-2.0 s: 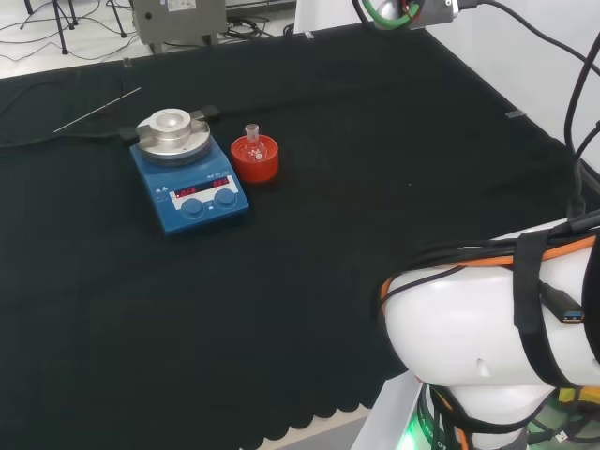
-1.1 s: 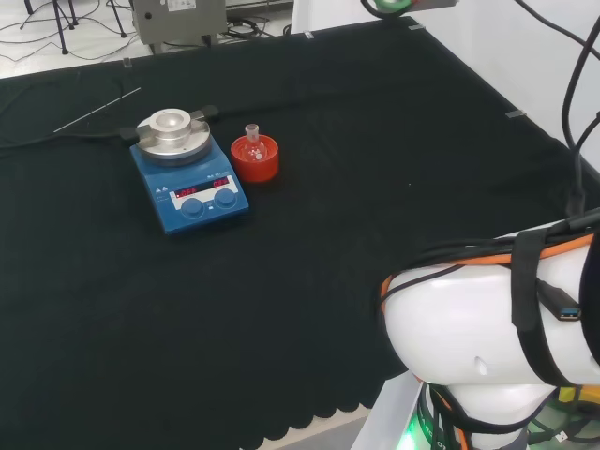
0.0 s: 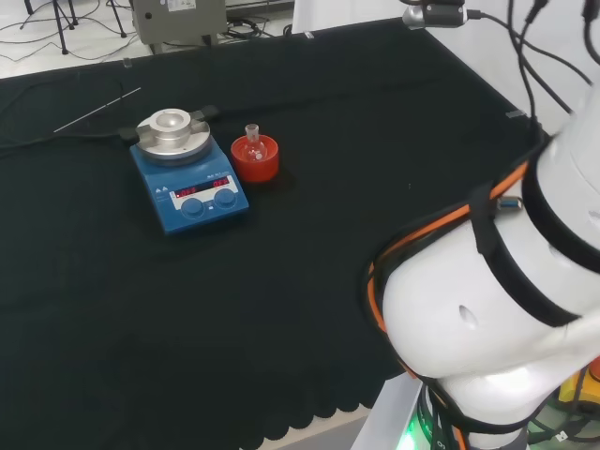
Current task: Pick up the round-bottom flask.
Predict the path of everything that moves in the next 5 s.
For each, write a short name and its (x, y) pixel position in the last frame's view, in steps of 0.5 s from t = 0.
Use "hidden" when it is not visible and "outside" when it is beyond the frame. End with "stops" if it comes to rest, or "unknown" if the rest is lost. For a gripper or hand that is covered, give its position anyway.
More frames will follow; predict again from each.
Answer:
robot's hand: outside outside (333, 6) (291, 53) (279, 78) (268, 103) (260, 118) (257, 121) (258, 122) (256, 126) (253, 130)

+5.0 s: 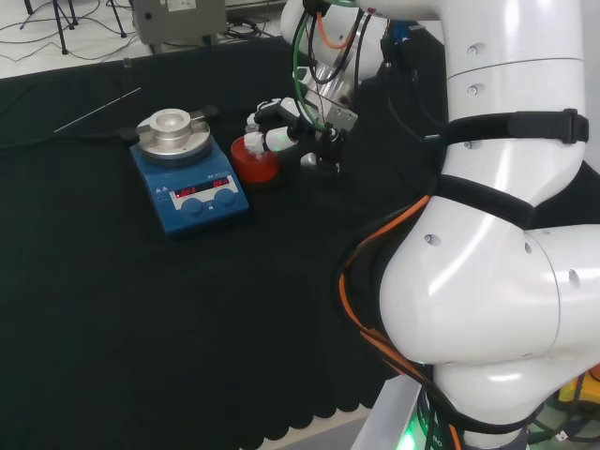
round-bottom glass flask: (254, 144) (254, 144) (254, 144) (254, 144) (254, 144) (254, 144) (256, 143) (257, 142) (256, 136) (257, 126) (256, 112)
robot's hand: (253, 130) (247, 133) (244, 136) (244, 136) (247, 135) (248, 135) (254, 135) (260, 133) (259, 126) (259, 118) (259, 101)

